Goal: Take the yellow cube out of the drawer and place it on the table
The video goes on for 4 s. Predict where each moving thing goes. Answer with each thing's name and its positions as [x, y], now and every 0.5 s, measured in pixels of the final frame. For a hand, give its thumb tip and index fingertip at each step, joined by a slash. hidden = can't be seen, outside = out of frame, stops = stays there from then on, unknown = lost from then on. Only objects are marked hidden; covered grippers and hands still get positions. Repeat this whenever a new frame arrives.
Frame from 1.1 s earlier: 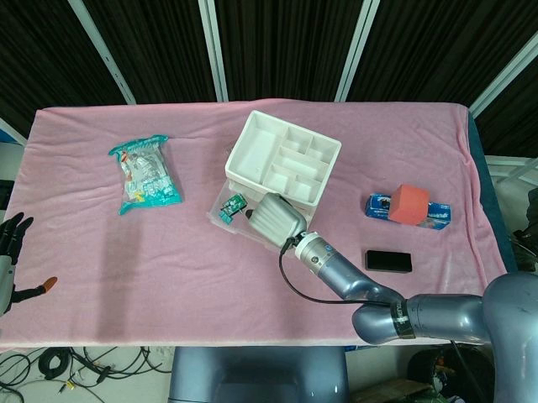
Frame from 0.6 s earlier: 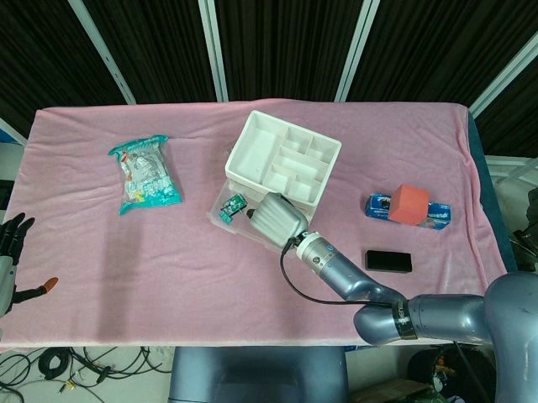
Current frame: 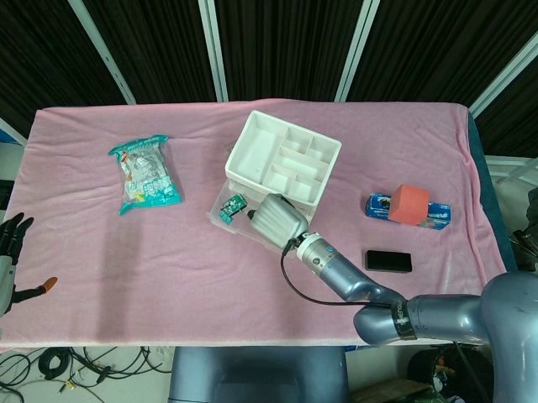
yellow cube: hidden hidden hidden hidden [333, 204] [391, 256] [379, 276] [376, 282] [378, 285]
left robot hand: [55, 279]/[32, 218] [55, 278]/[32, 218] [55, 278]/[31, 217] [55, 277]/[30, 217] [55, 280]/[32, 220] [61, 282]/[39, 222] stops
right robot hand: [269, 228]/[257, 217] [269, 228]/[257, 218] [268, 227]/[256, 216] [265, 224]/[252, 211] [335, 215]/[325, 201] [395, 266]/[388, 249] [383, 284]/[374, 268] [384, 290]/[370, 271] [397, 289]/[374, 253]

